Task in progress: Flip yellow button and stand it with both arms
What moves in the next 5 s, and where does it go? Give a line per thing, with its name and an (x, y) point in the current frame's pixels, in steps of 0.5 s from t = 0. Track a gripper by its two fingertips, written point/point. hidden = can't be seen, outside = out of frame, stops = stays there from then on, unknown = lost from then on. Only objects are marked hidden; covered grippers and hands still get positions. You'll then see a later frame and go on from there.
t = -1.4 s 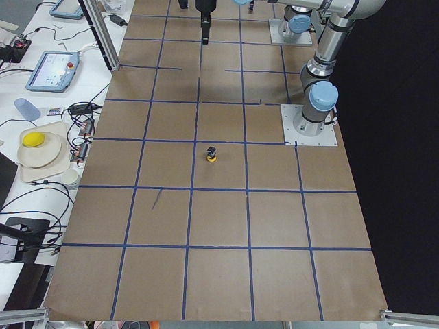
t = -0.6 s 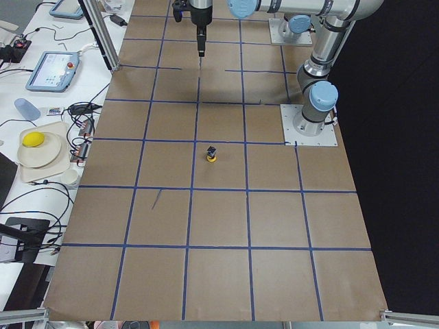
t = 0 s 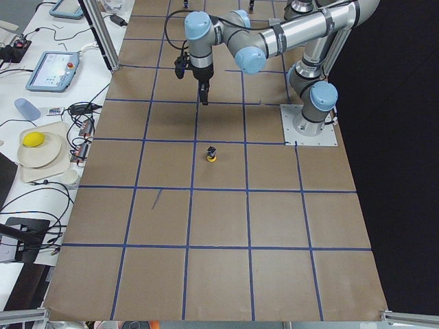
black robot gripper: (204, 105)/(204, 99) (203, 128)/(207, 122) (201, 150)/(210, 144) (203, 156)/(212, 151) (207, 155)/(213, 151) (207, 120)/(210, 117) (205, 73)/(206, 69) outside outside outside outside

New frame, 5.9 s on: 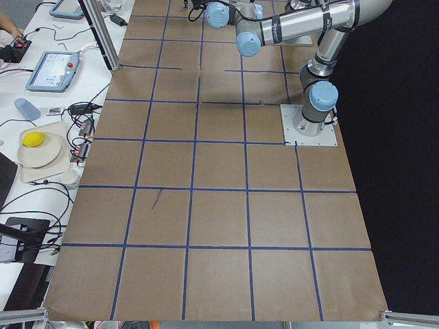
black robot gripper: outside outside outside outside outside (206, 30)/(206, 19) (204, 49)/(204, 40) (204, 62)/(206, 57) (206, 56)/(206, 52) (207, 51)/(208, 47) (209, 48)/(209, 44)

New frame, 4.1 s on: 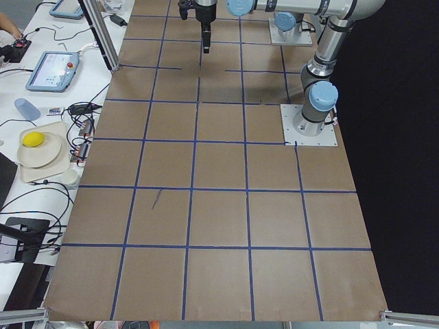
black robot gripper: (206, 53)/(206, 49) (208, 50)/(208, 46) (209, 47)/(210, 43) (210, 45)/(211, 41) (210, 47)/(211, 43) (210, 48)/(210, 44) stops

